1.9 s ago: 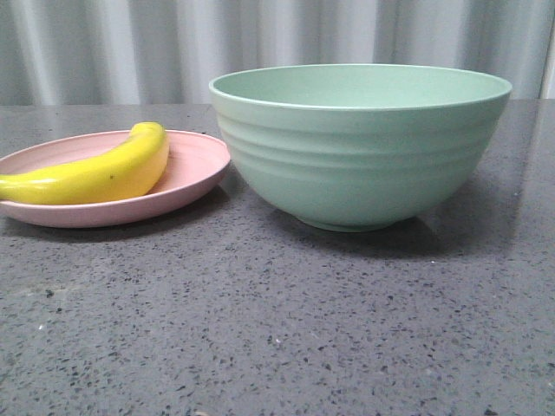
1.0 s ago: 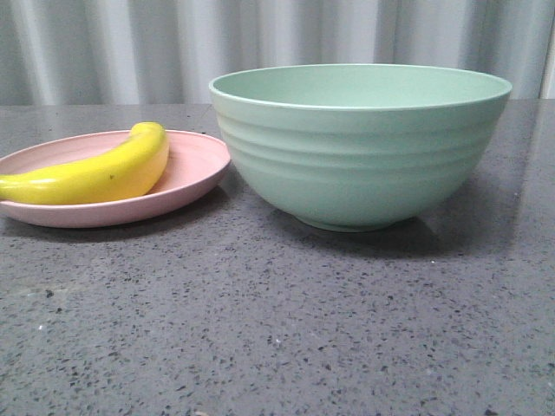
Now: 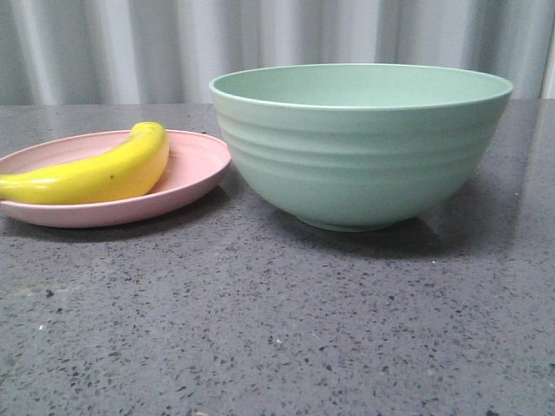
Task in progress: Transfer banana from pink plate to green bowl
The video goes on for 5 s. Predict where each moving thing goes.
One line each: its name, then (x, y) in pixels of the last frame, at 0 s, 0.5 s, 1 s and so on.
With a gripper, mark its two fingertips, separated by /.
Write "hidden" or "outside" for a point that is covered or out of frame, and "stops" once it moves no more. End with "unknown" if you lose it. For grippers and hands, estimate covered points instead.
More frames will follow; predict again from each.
yellow banana: (99, 173) (99, 173) (99, 173) (99, 173) (99, 173) (99, 173) (99, 173) (101, 165) (109, 111) (148, 38) (169, 43)
left black gripper: outside outside outside outside outside outside (144, 156)/(92, 142) (148, 179)/(113, 148) (167, 118)/(128, 87) (228, 41)/(181, 10) (256, 47)/(207, 14)

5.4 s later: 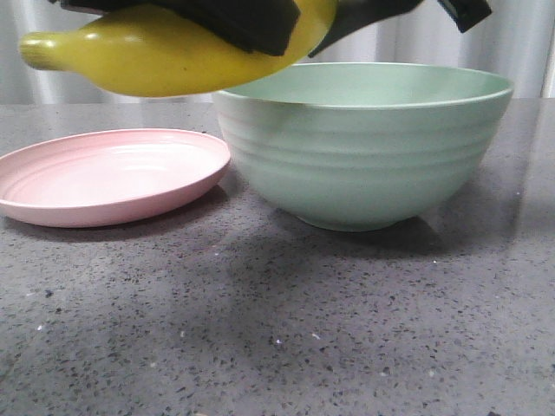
yellow banana: (186, 48) (184, 35) (289, 43) (336, 63) (344, 91) (351, 118) stops
left black gripper: (278, 52)/(227, 17) (286, 21)/(234, 0) outside outside outside outside outside outside outside outside outside

